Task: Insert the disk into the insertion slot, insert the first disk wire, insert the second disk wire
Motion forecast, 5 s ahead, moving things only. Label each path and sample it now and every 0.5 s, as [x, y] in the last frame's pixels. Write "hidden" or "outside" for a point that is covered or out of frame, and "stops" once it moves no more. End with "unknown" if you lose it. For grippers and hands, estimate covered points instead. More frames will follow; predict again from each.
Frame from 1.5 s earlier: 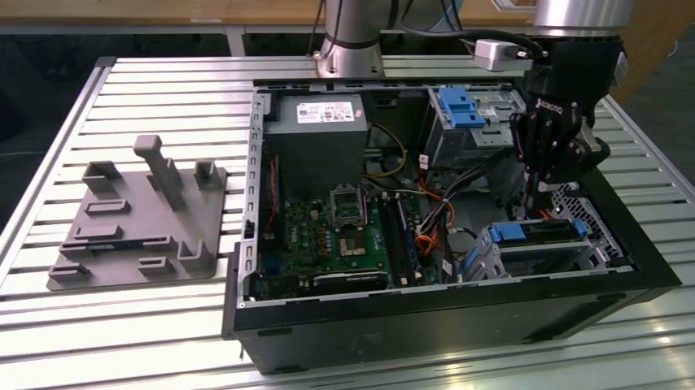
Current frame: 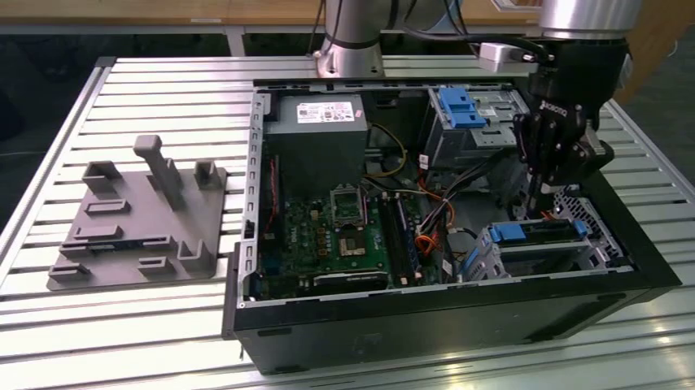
disk wire connector with blue tab: [534, 203] [535, 203] [536, 203] [537, 204] [538, 204] [539, 204] [540, 205] [540, 206] [542, 208] [544, 210] [545, 212]

